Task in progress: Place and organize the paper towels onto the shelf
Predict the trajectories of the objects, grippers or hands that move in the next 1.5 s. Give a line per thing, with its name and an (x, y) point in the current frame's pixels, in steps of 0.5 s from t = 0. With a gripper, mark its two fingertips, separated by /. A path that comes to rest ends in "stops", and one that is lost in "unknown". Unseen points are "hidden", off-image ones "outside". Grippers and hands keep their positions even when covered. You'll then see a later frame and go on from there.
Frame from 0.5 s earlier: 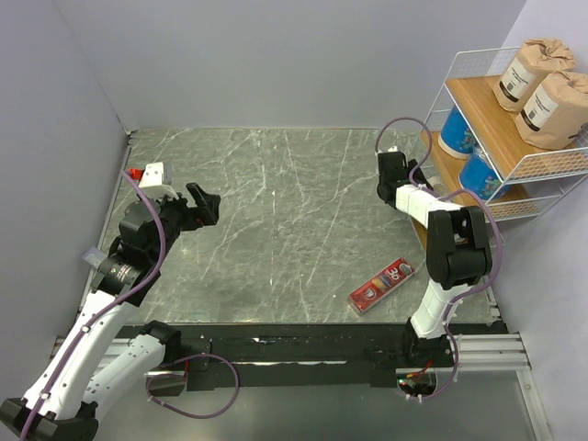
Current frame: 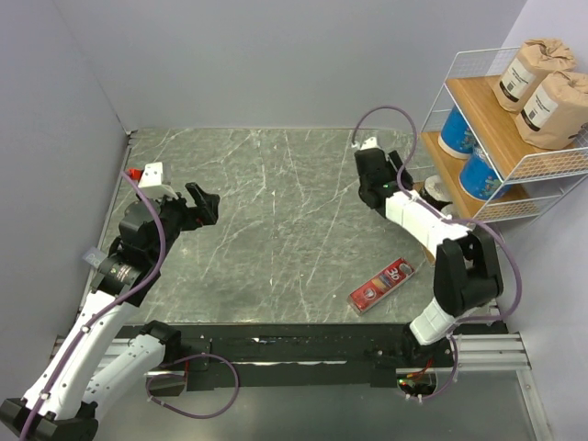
robot's left gripper: (185, 199)/(217, 196) (189, 197)/(220, 197) (197, 196)/(227, 202) (199, 196)/(228, 204)
robot's right gripper: (393, 187)/(411, 178) (350, 190)/(385, 180) (350, 210)/(379, 203) (342, 211)/(370, 205)

